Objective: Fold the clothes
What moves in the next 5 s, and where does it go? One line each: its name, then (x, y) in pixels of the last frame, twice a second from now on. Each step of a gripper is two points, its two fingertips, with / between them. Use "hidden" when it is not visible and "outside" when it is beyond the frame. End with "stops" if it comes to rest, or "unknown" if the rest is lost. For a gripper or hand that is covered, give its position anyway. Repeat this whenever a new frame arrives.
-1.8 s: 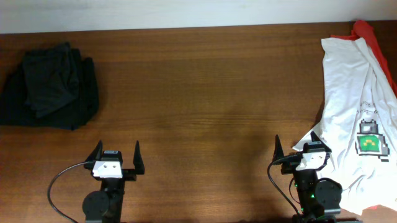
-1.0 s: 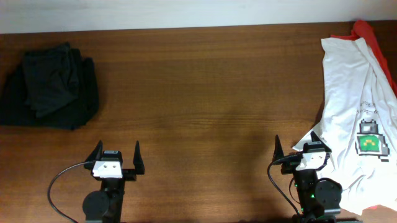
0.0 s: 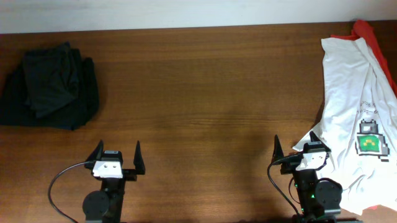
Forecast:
white T-shirt with robot print: (361, 125) (361, 125) (361, 125) (361, 125) (357, 125) (354, 125) (354, 125) (338, 126) (311, 126) (280, 129) (240, 139)
red T-shirt with white lettering: (359, 121) (359, 121) (359, 121) (359, 121) (357, 121) (355, 121) (355, 121) (354, 120) (353, 120) (352, 120) (350, 120)
robot's left gripper: (103, 142)/(136, 143) (107, 136)/(140, 139) (109, 130)/(141, 132) (109, 130)/(141, 133) (109, 130)/(141, 132) (109, 130)/(141, 132) (109, 132)/(142, 134) (110, 132)/(142, 135) (111, 133)/(143, 135) (111, 132)/(143, 135) (120, 132)/(150, 136)
robot's right gripper: (277, 136)/(309, 132) (282, 136)/(315, 136) (279, 128)/(311, 130) (302, 149)/(321, 158) (325, 126)/(328, 127) (322, 125)/(334, 131) (324, 126)/(339, 135) (330, 130)/(330, 130) (321, 86)/(322, 86) (228, 89)/(230, 88) (252, 96)/(283, 94)

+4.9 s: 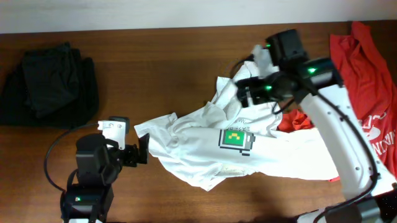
white T-shirt with robot print: (240, 139) (240, 139) (218, 132) (172, 116) (165, 115) (165, 115) (158, 113) stops
robot's left gripper: (115, 131)/(147, 135) (155, 158)/(177, 152) (176, 157)/(176, 157) (93, 83)/(108, 74) (121, 162)/(147, 148) (151, 177)/(151, 177) (101, 162)/(101, 162) (106, 160)/(106, 160) (109, 158)/(109, 158) stops
robot's right gripper: (238, 96)/(268, 90) (278, 100)/(311, 104) (279, 102)/(312, 105) (281, 102)/(314, 105) (281, 103)/(314, 105) (281, 101)/(314, 104) (253, 101)/(276, 102) (230, 109)/(248, 110) (230, 100)/(245, 101) (230, 102)/(244, 103) (246, 104)/(246, 104)

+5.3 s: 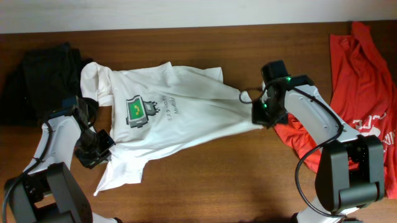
white T-shirt with robot print: (162, 114) (181, 99) (193, 89) (193, 86) (183, 21) (195, 58) (209, 96) (213, 102) (210, 98) stops
robot's left gripper: (109, 159)/(109, 159) (106, 131)/(106, 131) (71, 80)/(71, 80) (72, 47)/(72, 47) outside (101, 75)/(101, 75) (128, 148)/(128, 148) (119, 145)/(119, 145) (130, 107)/(130, 107) (123, 116)/(139, 109) (134, 117)/(151, 113)
robot's right gripper: (261, 125)/(261, 125) (279, 103)/(279, 103) (345, 65)/(345, 65) (329, 37)/(329, 37) outside (320, 75)/(320, 75) (318, 132)/(318, 132) (319, 146)/(319, 146) (307, 99)/(307, 99) (298, 96)/(314, 102) (314, 122)/(325, 128)

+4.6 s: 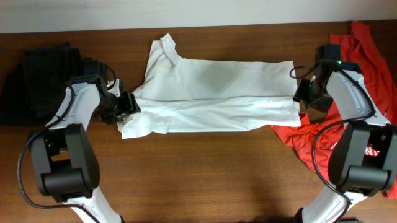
robot's left gripper: (124, 117)/(140, 109) (133, 117)/(150, 113) (131, 119)/(149, 115) (131, 104)/(151, 101) (148, 124)/(167, 126) (155, 123)/(171, 126) (158, 127)/(169, 130) (162, 125)/(162, 125) (162, 73)/(183, 77) (129, 105)/(151, 104) (121, 135)/(135, 133)
robot's right gripper: (298, 101)/(314, 107) (314, 128)/(324, 134) (337, 162)/(347, 172) (317, 117)/(336, 130) (306, 116)/(327, 127) (306, 116)/(327, 127) (306, 116)/(327, 127) (306, 116)/(327, 127) (306, 116)/(327, 127) (305, 113)/(326, 124) (304, 113)/(325, 123)

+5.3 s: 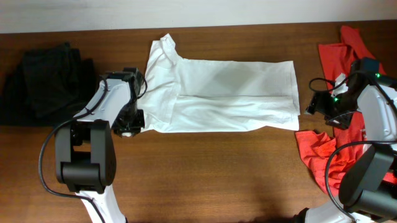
white T-shirt with robot print: (210, 97) (210, 97) (210, 97) (211, 95) (212, 93) (212, 92) (211, 99) (208, 108) (207, 113) (207, 117) (207, 121)
robot's left gripper: (123, 135)/(132, 135) (122, 134)/(131, 133) (122, 134)/(131, 133) (122, 134)/(131, 133) (122, 133)/(131, 132) (123, 133)/(130, 133) (119, 131)/(119, 131) (109, 151)/(109, 151) (105, 155)/(107, 155) (114, 100)/(134, 96) (141, 67)/(158, 67)
robot's right gripper: (304, 111)/(325, 122) (285, 97)/(304, 102) (283, 99)/(293, 102) (289, 93)/(289, 93) (292, 85)/(311, 91) (295, 111)/(296, 111) (296, 111)/(296, 111) (299, 122)/(300, 122) (299, 135)/(310, 139) (302, 108)/(322, 116) (300, 111)/(320, 119)

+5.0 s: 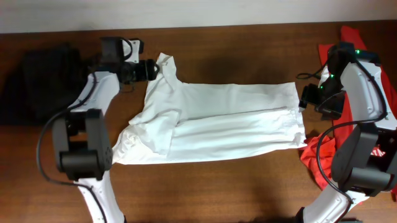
white T-shirt with robot print: (207, 121) (207, 121) (207, 121) (207, 122) (207, 122) (207, 122) (198, 109) (200, 121) (203, 126) (205, 128) (206, 128)
robot's left gripper: (141, 67)/(158, 67) (141, 70)/(157, 69) (161, 72)/(163, 72) (148, 80)/(148, 80) (146, 89)/(146, 89) (142, 89)/(142, 89) (124, 63)/(124, 63) (125, 96)/(125, 96) (129, 125)/(129, 125) (124, 137)/(136, 137) (142, 103)/(153, 102)
robot's right gripper: (300, 111)/(320, 119) (300, 111)/(320, 119) (300, 109)/(320, 116) (292, 82)/(311, 88) (284, 83)/(297, 86) (289, 88)/(289, 88) (306, 81)/(306, 81) (311, 96)/(311, 96) (315, 105)/(316, 105) (310, 116)/(322, 118) (293, 107)/(304, 111)

